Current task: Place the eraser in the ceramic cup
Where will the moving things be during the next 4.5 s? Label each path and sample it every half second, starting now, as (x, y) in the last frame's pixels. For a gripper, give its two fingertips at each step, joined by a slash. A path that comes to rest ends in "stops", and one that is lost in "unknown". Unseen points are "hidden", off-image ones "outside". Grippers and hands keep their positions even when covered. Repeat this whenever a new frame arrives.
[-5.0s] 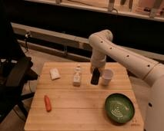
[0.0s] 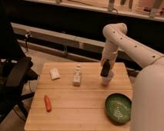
black eraser: (106, 68) (106, 68) (106, 68) (106, 68) (106, 68) (106, 67) (107, 67) (107, 67) (107, 69) (109, 72)
robot's right gripper: (110, 70)/(104, 68) (111, 70)/(103, 67) (112, 70)/(102, 67) (112, 70)/(102, 67) (112, 70)/(103, 66) (112, 70)/(103, 66) (112, 70)/(103, 66) (112, 70)/(103, 66) (114, 70)/(101, 65) (118, 70)/(101, 63)

